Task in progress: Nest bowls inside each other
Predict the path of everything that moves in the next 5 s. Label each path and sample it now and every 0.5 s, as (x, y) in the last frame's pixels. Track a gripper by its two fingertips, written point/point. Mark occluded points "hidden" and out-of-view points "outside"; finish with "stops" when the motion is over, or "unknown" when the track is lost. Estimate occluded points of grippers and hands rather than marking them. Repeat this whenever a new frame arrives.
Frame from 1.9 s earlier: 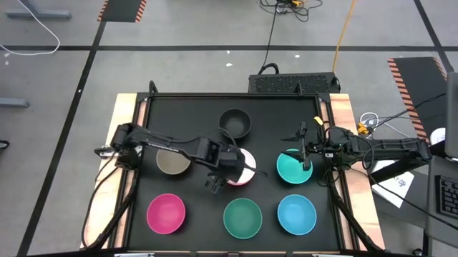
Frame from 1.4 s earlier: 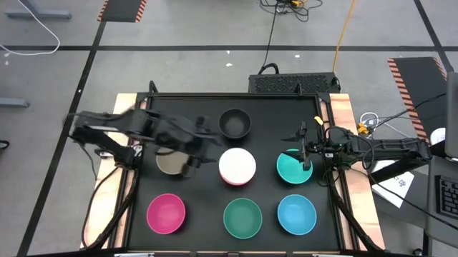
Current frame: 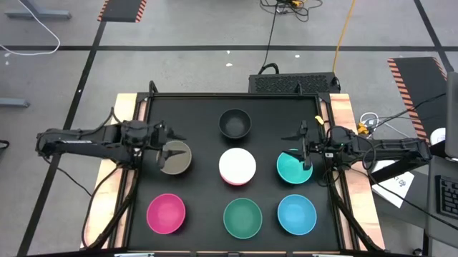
left gripper: (186, 151)/(187, 138) (181, 153)/(182, 140) (179, 154)/(180, 141) (179, 154)/(180, 141) (179, 154)/(180, 141) (179, 154)/(180, 141) (178, 156)/(180, 142) (178, 158)/(180, 144) (177, 161)/(180, 147) stops
right gripper: (281, 151)/(281, 138) (282, 144)/(284, 131) (284, 143)/(285, 130) (287, 145)/(286, 133) (290, 148)/(287, 137) (291, 149)/(288, 139) (292, 151)/(289, 140) (293, 152)/(290, 142) (294, 154)/(292, 145) stops

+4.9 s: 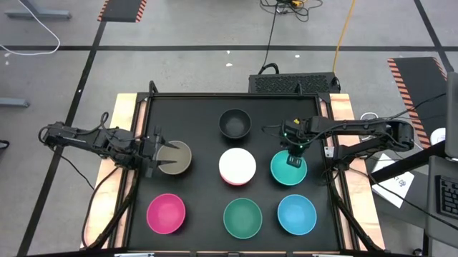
turquoise bowl: (288, 168) (283, 156) (272, 151) (263, 153) (254, 157) (247, 160) (243, 160) (238, 161) (239, 163) stops
right gripper: (294, 154)/(293, 150) (290, 142)/(290, 138) (280, 137)/(280, 133) (271, 139)/(271, 135) (262, 143)/(263, 138) (254, 146)/(255, 141) (250, 146)/(250, 142) (246, 146)/(246, 142) (246, 148)/(247, 144) (246, 150)/(246, 146) (244, 151)/(245, 147)

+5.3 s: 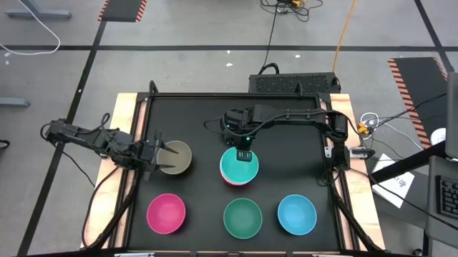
left gripper: (176, 167)/(179, 153) (176, 167)/(179, 153) (176, 167)/(179, 153) (175, 169)/(178, 156) (175, 169)/(178, 156) (175, 168)/(178, 155) (175, 167)/(178, 153) (176, 148)/(176, 135) (177, 125)/(173, 113) (170, 141)/(176, 134) (165, 146)/(173, 138)
right gripper: (244, 151)/(245, 146) (243, 151)/(245, 145) (238, 146)/(238, 137) (243, 137)/(241, 126) (257, 134)/(256, 121) (270, 144)/(270, 130) (277, 148)/(278, 135) (279, 149)/(279, 137) (279, 151)/(279, 138) stops

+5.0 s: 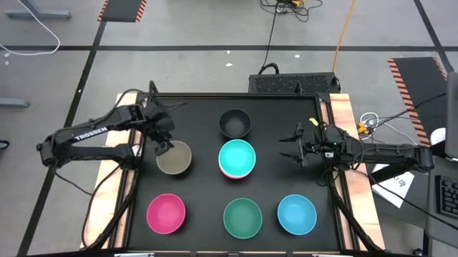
beige bowl: (174, 158) (174, 158) (174, 158) (174, 158) (174, 158) (176, 160) (178, 162) (188, 159) (200, 155) (210, 150) (218, 142)
left gripper: (165, 146)/(173, 138) (165, 145)/(172, 138) (165, 146)/(172, 138) (166, 147)/(172, 138) (167, 147)/(172, 139) (169, 149)/(172, 142) (170, 149)/(172, 145) (178, 146)/(180, 142) (188, 142)/(190, 138) (197, 137)/(199, 133) (205, 131)/(207, 127)

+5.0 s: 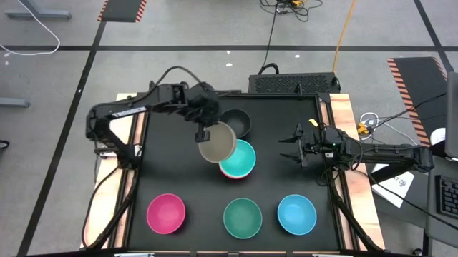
beige bowl: (218, 142) (224, 148) (229, 152) (233, 156) (235, 156) (237, 158) (231, 158) (234, 160) (235, 159) stops
left gripper: (205, 131)/(206, 126) (216, 135)/(218, 130) (221, 139)/(223, 135) (226, 143)/(227, 138) (230, 142)/(231, 138) (232, 145)/(233, 141) (227, 145)/(228, 140) (229, 147)/(231, 141) (223, 143)/(227, 134) (213, 134)/(217, 125) (209, 132)/(214, 122)

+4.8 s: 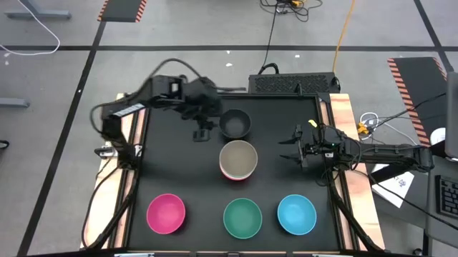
left gripper: (205, 128)/(211, 119) (216, 138)/(221, 126) (211, 135)/(214, 123) (191, 131)/(191, 120) (179, 139)/(179, 127) stops
right gripper: (279, 156)/(278, 143) (279, 156)/(278, 143) (279, 156)/(278, 143) (279, 156)/(278, 143) (281, 153)/(279, 139) (285, 157)/(283, 144) (290, 167)/(288, 154) (298, 179)/(291, 168) (303, 188)/(294, 178) (303, 193)/(296, 183) (303, 197)/(299, 188)

